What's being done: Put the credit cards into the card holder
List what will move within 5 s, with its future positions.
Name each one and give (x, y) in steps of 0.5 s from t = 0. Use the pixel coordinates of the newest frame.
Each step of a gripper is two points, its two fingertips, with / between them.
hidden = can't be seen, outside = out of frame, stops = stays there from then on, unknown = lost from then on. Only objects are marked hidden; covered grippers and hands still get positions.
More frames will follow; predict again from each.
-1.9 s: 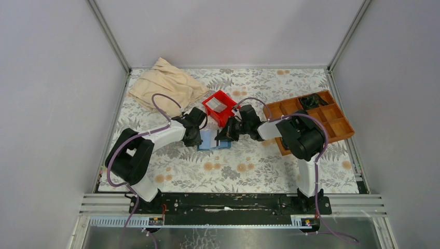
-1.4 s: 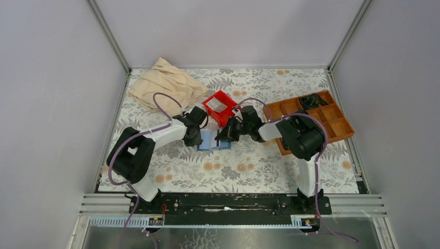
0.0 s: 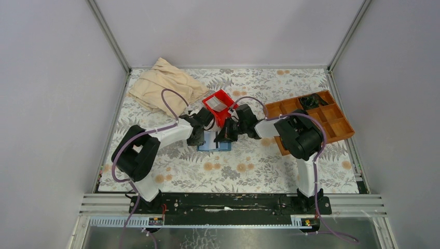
robot's right gripper: (215, 142)/(215, 142) (209, 142)/(214, 143) (212, 144)/(219, 144) (223, 146)/(226, 145) (224, 143)/(224, 143) (220, 141)/(220, 141) (216, 143)/(216, 143) (213, 142)/(213, 142) (212, 142)/(212, 142) (211, 140)/(216, 139) (210, 121)/(214, 119)

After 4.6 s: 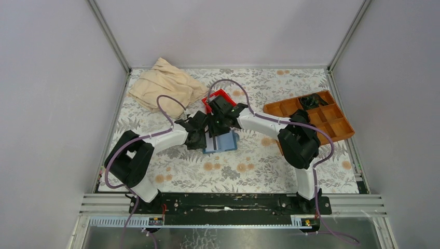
robot's left gripper: (196, 148)/(203, 147) (192, 145)/(201, 143) (190, 132)/(201, 128) (193, 129)/(203, 123) (196, 127)/(206, 121) (199, 126)/(208, 120) (201, 122)/(210, 116) (200, 121)/(208, 115) (200, 121)/(208, 115) (199, 120)/(208, 114) (197, 114)/(206, 107)
robot's right gripper: (210, 136)/(216, 135) (210, 117)/(214, 115) (216, 90)/(223, 88) (213, 99)/(220, 98) (215, 99)/(221, 98) (214, 100)/(219, 99) (214, 99)/(219, 99) (213, 99)/(216, 98) (215, 97)/(217, 97) (222, 92)/(222, 92) (229, 93)/(229, 93)

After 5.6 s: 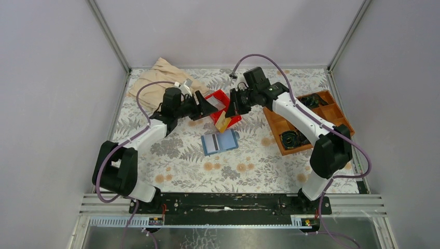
gold credit card: (223, 122) (222, 123) (221, 124) (221, 126) (220, 131) (216, 138) (214, 140) (214, 141) (216, 142) stops
robot's left gripper: (210, 112)/(217, 108) (215, 118)/(219, 116) (217, 118)/(220, 117) (219, 121)/(220, 121) (218, 127)/(218, 127) (215, 137)/(215, 137) (211, 137)/(211, 137) (212, 139)/(212, 139) stops
robot's right gripper: (226, 116)/(226, 116) (226, 116)/(226, 116) (225, 116)/(225, 116) (226, 118)/(226, 118) (226, 117)/(229, 118) (238, 121)/(238, 121) (237, 132)/(237, 132) (237, 134)/(237, 134) (238, 135)/(238, 135) (238, 133)/(238, 133) (233, 134)/(233, 134)

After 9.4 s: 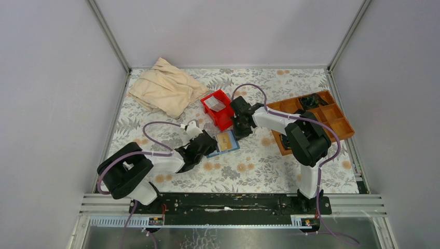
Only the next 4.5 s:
robot's left gripper: (213, 142)/(216, 141) (218, 135)/(218, 135) (214, 141)/(214, 141) (218, 141)/(218, 141) (220, 142)/(220, 142) (222, 140)/(222, 140) (222, 140)/(222, 140) (215, 133)/(220, 133) (203, 124)/(214, 123) (187, 123)/(205, 120)
robot's right gripper: (238, 139)/(238, 139) (237, 139)/(237, 139) (237, 139)/(237, 139) (237, 139)/(237, 139) (237, 139)/(237, 139) (237, 139)/(237, 139) (237, 139)/(237, 139) (238, 139)/(240, 139) (227, 105)/(240, 101) (217, 93)/(231, 89)

